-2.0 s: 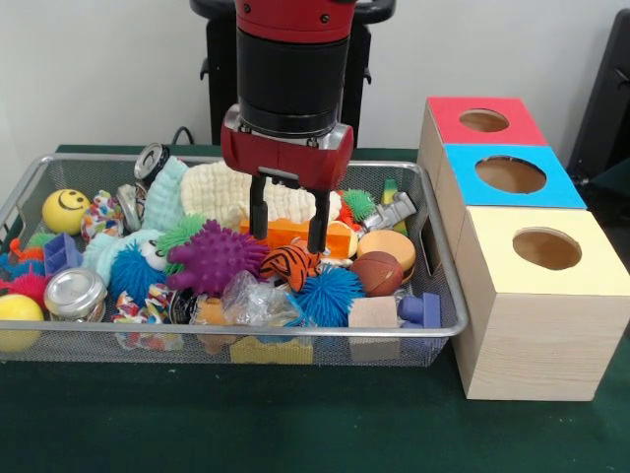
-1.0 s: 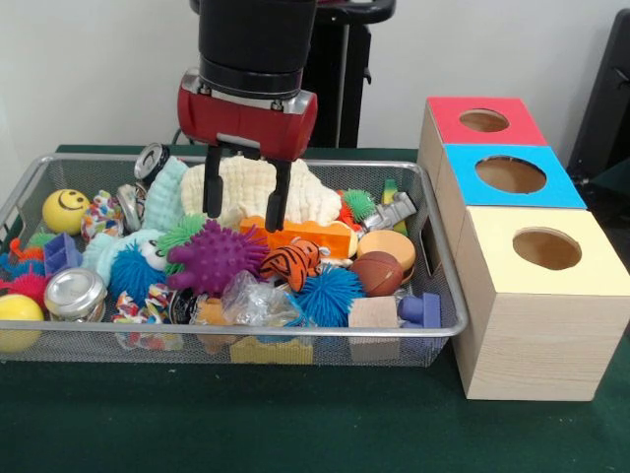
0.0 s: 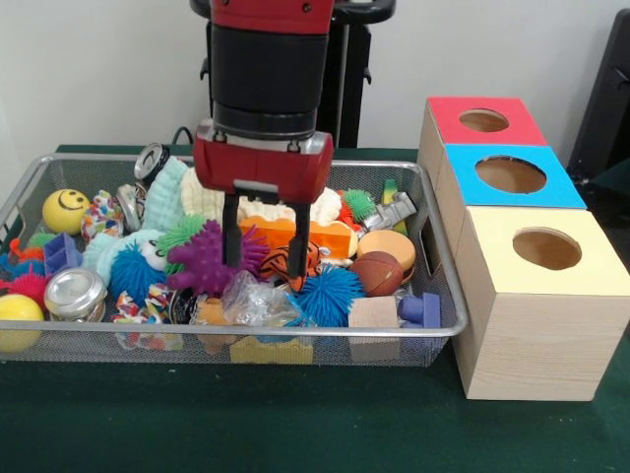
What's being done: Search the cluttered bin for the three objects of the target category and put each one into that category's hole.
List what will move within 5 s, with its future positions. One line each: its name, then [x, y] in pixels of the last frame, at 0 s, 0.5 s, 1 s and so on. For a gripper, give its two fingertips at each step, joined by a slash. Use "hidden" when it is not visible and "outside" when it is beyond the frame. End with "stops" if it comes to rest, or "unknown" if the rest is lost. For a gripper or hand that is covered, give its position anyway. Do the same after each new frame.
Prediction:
gripper: [278, 272]/[231, 265] [277, 295]/[233, 289] [291, 292]/[248, 287] [311, 267]/[268, 262] [291, 249]/[249, 242] [263, 246]/[223, 237] [254, 247]/[216, 237] [268, 244]/[229, 233] [272, 239]/[234, 228] [269, 233]/[230, 221] [265, 239]/[225, 226]

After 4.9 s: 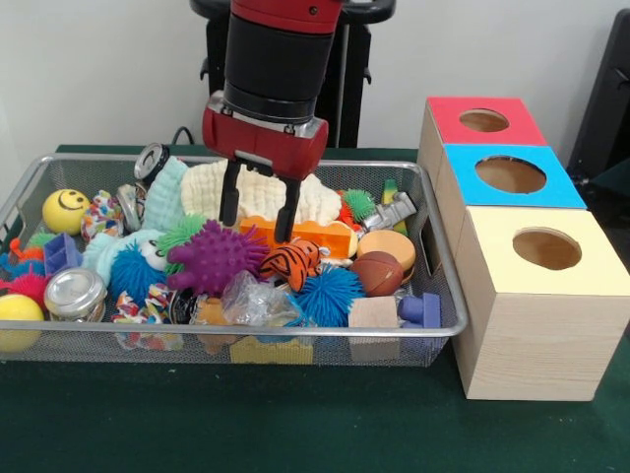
gripper: [267, 236]/[227, 224] [265, 241]/[223, 228] [275, 255]/[234, 243] [274, 275]/[233, 264] [266, 300]/[227, 290] [275, 317]/[236, 307] [279, 324]/[238, 316] [283, 325]/[242, 318] [288, 326]/[247, 320] [286, 327]/[263, 325] [271, 324]/[271, 324]

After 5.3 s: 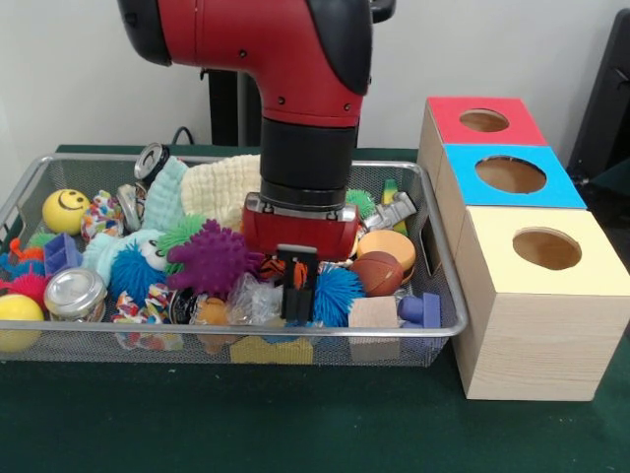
gripper: [288, 321]/[288, 321] [310, 297]/[310, 297] [296, 279]/[296, 279] [255, 266]/[255, 266] [239, 239]/[239, 239] [247, 191]/[247, 191] [250, 194]/[250, 194] [262, 208]/[235, 192] [267, 218]/[232, 198] [270, 229]/[234, 209] [275, 252]/[241, 233]

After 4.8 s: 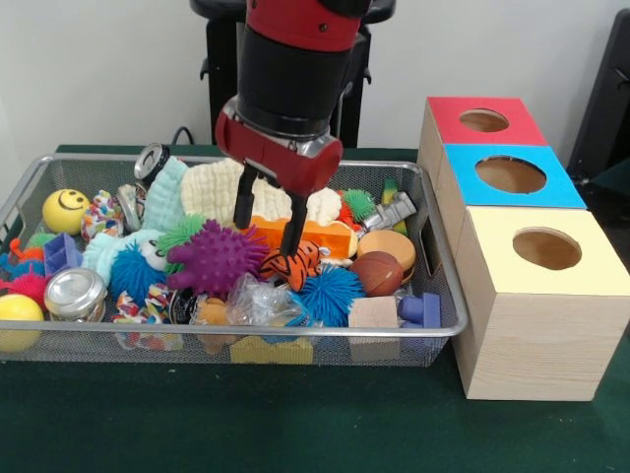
gripper: [274, 249]/[240, 229] [274, 272]/[241, 253] [268, 285]/[235, 266] [268, 290]/[235, 271] [273, 289]/[243, 271] [271, 292]/[242, 274] [269, 297]/[241, 280] [272, 298]/[244, 280] [277, 295]/[249, 278] [297, 292]/[268, 276] [303, 297]/[272, 280]

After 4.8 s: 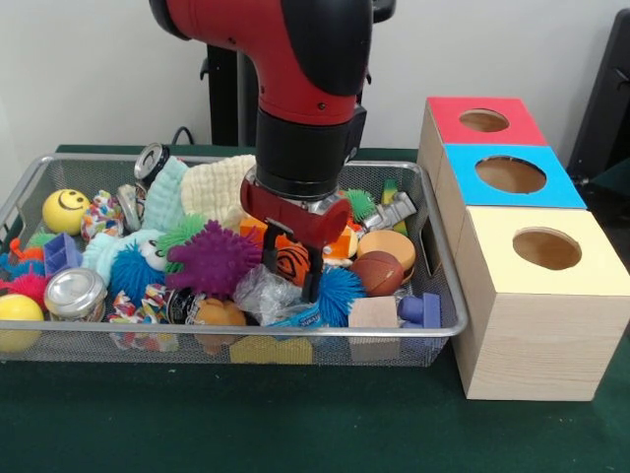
crushed clear plastic bottle with blue label: [279, 302] [282, 300] [277, 303] [267, 305] [260, 304] [288, 267] [359, 166] [359, 139] [347, 166] [383, 177] [442, 144]
gripper: [296, 295]/[266, 278] [306, 297]/[275, 281] [300, 303]/[268, 286] [280, 298]/[269, 292] [262, 292]/[262, 292] [279, 267]/[279, 267] [378, 132]/[378, 132] [373, 99]/[373, 99] [340, 152]/[340, 152] [374, 167]/[374, 167] [451, 127]/[451, 127]

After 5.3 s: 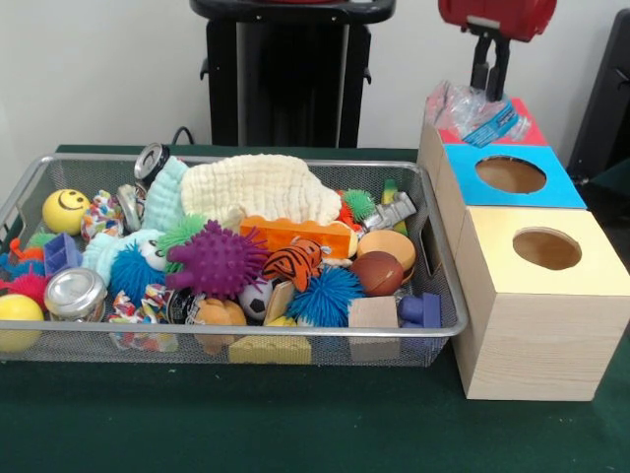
crushed clear plastic bottle with blue label: [475, 116] [460, 140] [442, 185] [477, 181] [542, 140] [544, 127] [532, 126] [525, 132] [499, 139] stops
gripper: [476, 100]/[476, 100] [467, 108]/[467, 108] [425, 185]/[425, 185] [482, 181]/[482, 181] [554, 125]/[554, 125] [554, 105]/[554, 105] [540, 108]/[540, 108] [533, 114]/[533, 114] [507, 122]/[507, 122] [500, 123]/[500, 123] [510, 119]/[510, 119]

